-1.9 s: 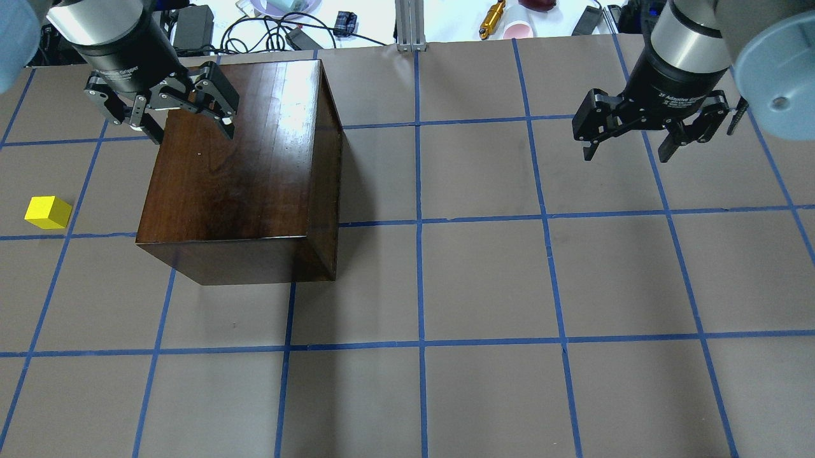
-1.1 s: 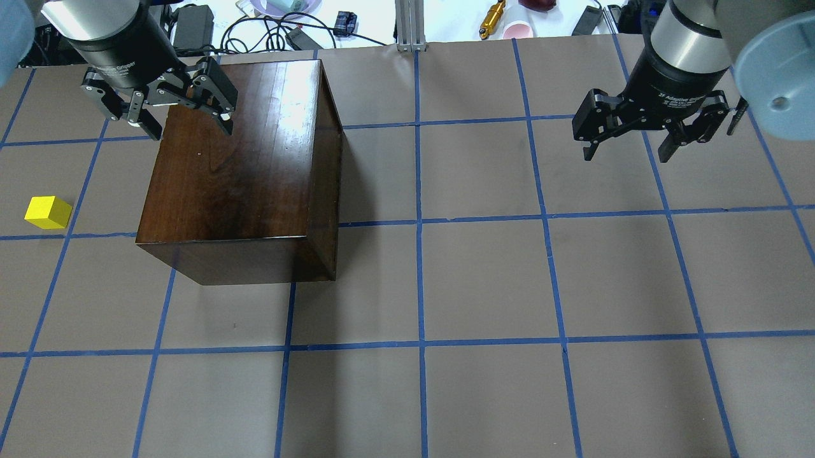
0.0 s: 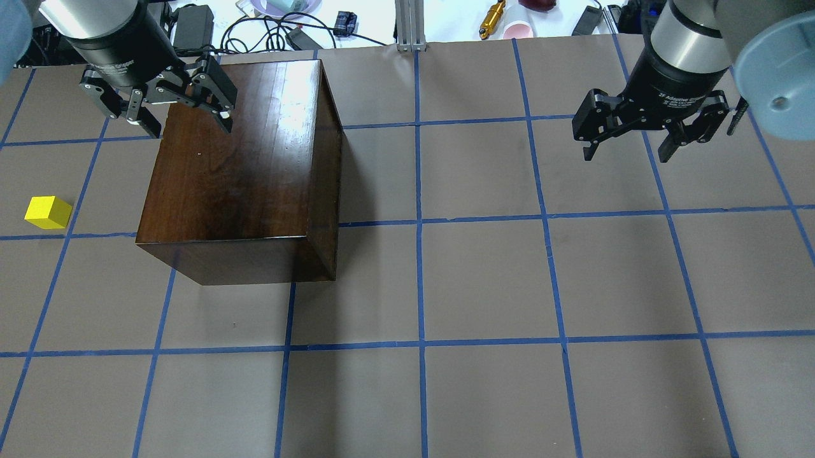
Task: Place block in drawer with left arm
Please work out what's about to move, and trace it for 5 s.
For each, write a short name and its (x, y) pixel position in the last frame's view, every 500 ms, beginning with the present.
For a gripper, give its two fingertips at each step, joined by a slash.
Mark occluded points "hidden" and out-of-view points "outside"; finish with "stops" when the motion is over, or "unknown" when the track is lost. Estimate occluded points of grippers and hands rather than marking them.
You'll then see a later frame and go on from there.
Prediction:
robot's left gripper: (163, 133)/(228, 127) (158, 133)/(223, 127) (117, 129)/(180, 126) (89, 130)/(145, 124) (82, 137)/(130, 131) (94, 149)/(133, 141) (123, 159)/(156, 147) (135, 168)/(166, 155) (141, 174)/(171, 160) (147, 183)/(177, 169) (148, 181)/(176, 169)

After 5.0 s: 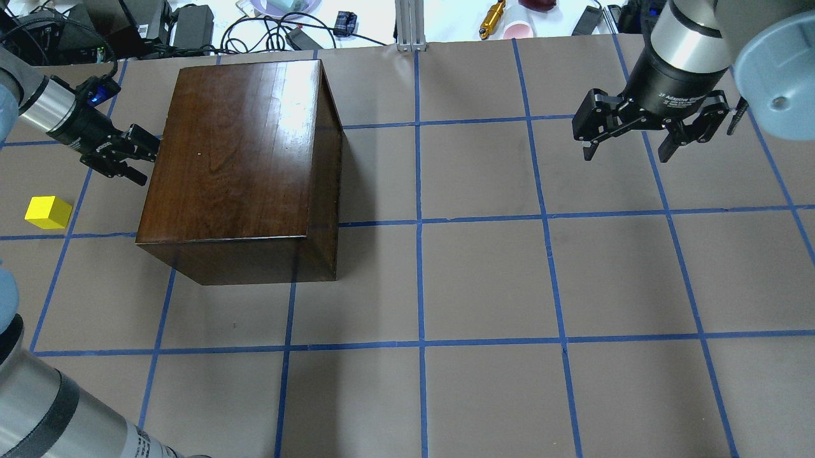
wooden drawer: hidden (214, 170) (208, 171) (200, 172) (196, 172) (190, 172) (184, 173) (179, 173) (176, 173) (172, 173) (168, 174)
robot's left gripper: (148, 181)/(176, 169) (142, 180)/(169, 168) (130, 183)/(157, 170) (124, 183)/(152, 171) (120, 183)/(148, 171) (114, 183)/(142, 171) (105, 185)/(134, 174) (97, 186)/(128, 176) (90, 185)/(122, 176) (85, 185)/(118, 178) (81, 185)/(115, 178)

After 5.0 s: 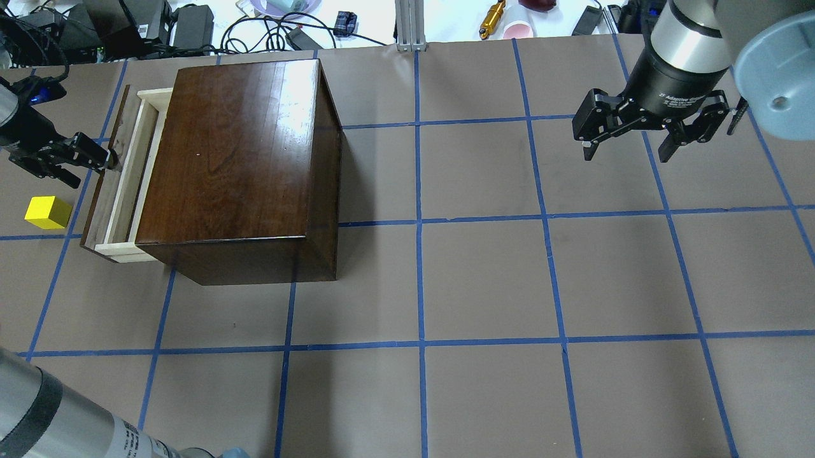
robot's left gripper: (81, 185)/(114, 178) (77, 185)/(111, 179) (73, 186)/(107, 181) (67, 186)/(101, 180) (65, 186)/(100, 180) (64, 183)/(99, 177) (51, 174)/(89, 167) (31, 167)/(74, 161) (23, 179)/(64, 175) (14, 190)/(55, 189) (20, 201)/(59, 202)

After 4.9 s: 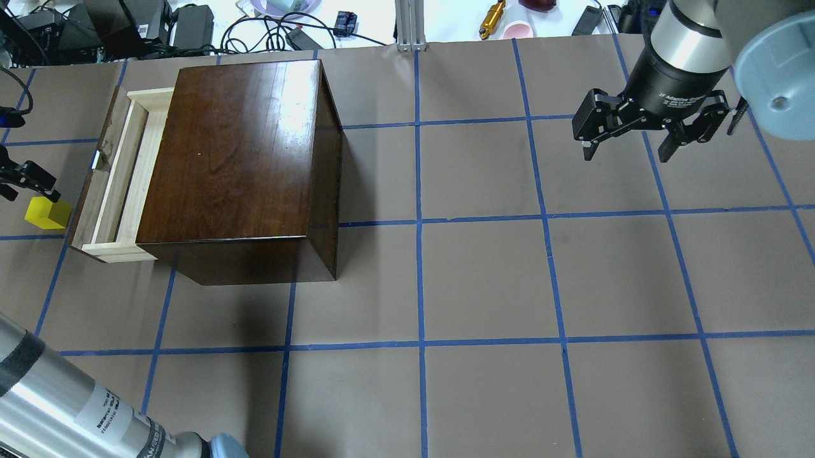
yellow block: (48, 212) (48, 212) (48, 212) (48, 212) (36, 205) (22, 191) (23, 169) (60, 154) (95, 155) (122, 166) (133, 171)
robot's left gripper: (18, 198)/(57, 199) (26, 206)/(63, 208) (32, 211)/(67, 212) (40, 213)/(65, 214) (30, 206)/(52, 207) (8, 192)/(32, 193) (13, 170)/(40, 169) (43, 152)/(72, 148) (88, 157)/(117, 152) (116, 169)/(142, 164) (128, 173)/(154, 170)

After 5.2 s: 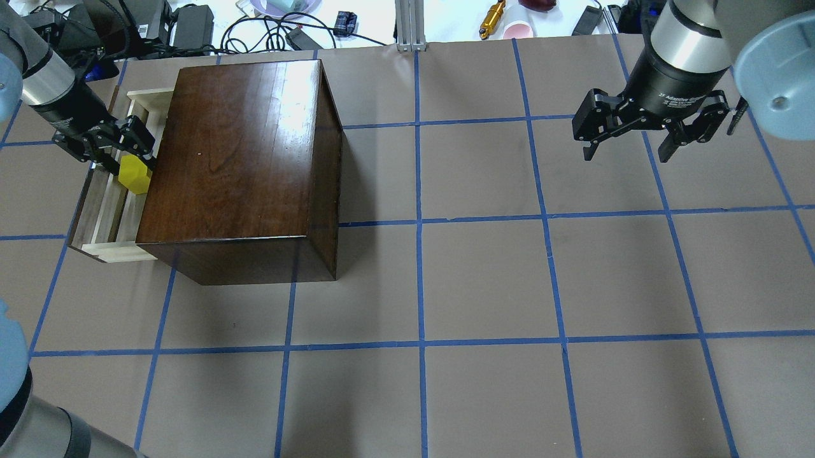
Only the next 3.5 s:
robot's left gripper: (124, 172)/(155, 167) (105, 155)/(150, 148) (72, 145)/(125, 136) (69, 143)/(131, 131) (143, 135)/(206, 129) (167, 133)/(231, 131) (165, 123)/(229, 121) (161, 121)/(226, 119)

